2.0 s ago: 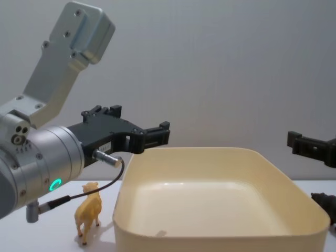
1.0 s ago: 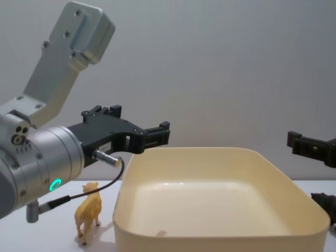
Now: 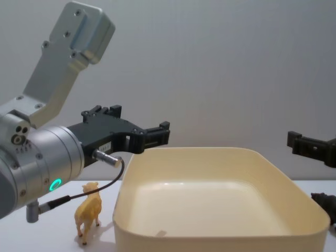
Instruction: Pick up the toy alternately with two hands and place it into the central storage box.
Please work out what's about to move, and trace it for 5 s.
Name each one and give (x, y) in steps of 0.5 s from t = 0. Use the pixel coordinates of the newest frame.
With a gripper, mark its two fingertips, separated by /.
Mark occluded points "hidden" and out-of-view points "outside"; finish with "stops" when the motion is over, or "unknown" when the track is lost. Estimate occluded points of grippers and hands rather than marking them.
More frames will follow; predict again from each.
yellow toy sheep: (89, 211) (89, 211) (89, 211) (89, 211) (89, 211) (89, 211) (89, 211) (85, 199) (78, 180) (78, 160) (108, 141)
robot's left gripper: (116, 111)/(161, 127) (96, 123)/(141, 137) (45, 153)/(92, 164) (34, 188)/(80, 201) (46, 205)/(91, 217) (61, 198)/(103, 209) (75, 194)/(106, 202) (84, 196)/(98, 200) (80, 191)/(92, 194) (71, 141)/(83, 144) (96, 110)/(107, 113)

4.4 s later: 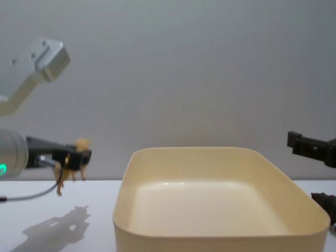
yellow toy sheep: (72, 164) (102, 145) (133, 126) (162, 123) (165, 123) (176, 188) (204, 190) stops
robot's left gripper: (71, 152)/(83, 156) (89, 113)/(100, 116) (130, 105)/(140, 108) (159, 110)/(172, 114) (161, 109)/(189, 118) (161, 108)/(194, 119) (167, 110)/(198, 122) (169, 111)/(200, 123) stops
robot's right gripper: (289, 133)/(335, 125) (289, 133)/(335, 125) (289, 133)/(335, 125) (289, 133)/(335, 125) (289, 133)/(335, 125) (289, 133)/(335, 125) (289, 133)/(335, 125) (289, 133)/(335, 125) (289, 133)/(335, 125) (298, 136)/outside outside

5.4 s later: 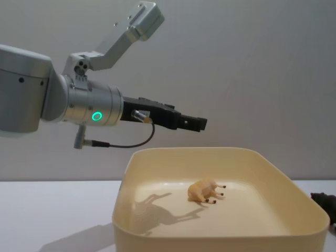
orange toy tiger: hidden hidden hidden hidden hidden hidden (282, 117) (209, 228) stops
robot's right gripper: outside outside outside outside outside (330, 123)/outside (266, 110)/(279, 108) (207, 118)/(234, 113) (210, 119)/(248, 112) (286, 118)/(326, 111) outside

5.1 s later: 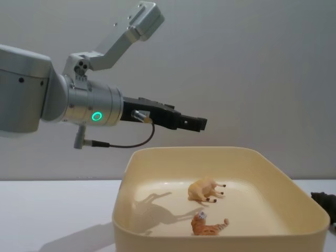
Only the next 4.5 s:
orange toy tiger: (208, 229) (208, 229) (208, 229) (208, 229) (208, 229) (208, 229) (208, 229) (208, 229) (195, 231) (181, 233)
black toy panther: (331, 209) (331, 209) (331, 209) (331, 209) (329, 209) (331, 195) (327, 153) (302, 119) (260, 161) (240, 215)
robot's right gripper: outside outside (325, 204)/outside (308, 210)/outside (308, 208)/(328, 201) (315, 196)/(328, 192) (318, 143)/(331, 139) (287, 107)/(299, 105) (234, 121)/(248, 119) (204, 133)/(233, 128)

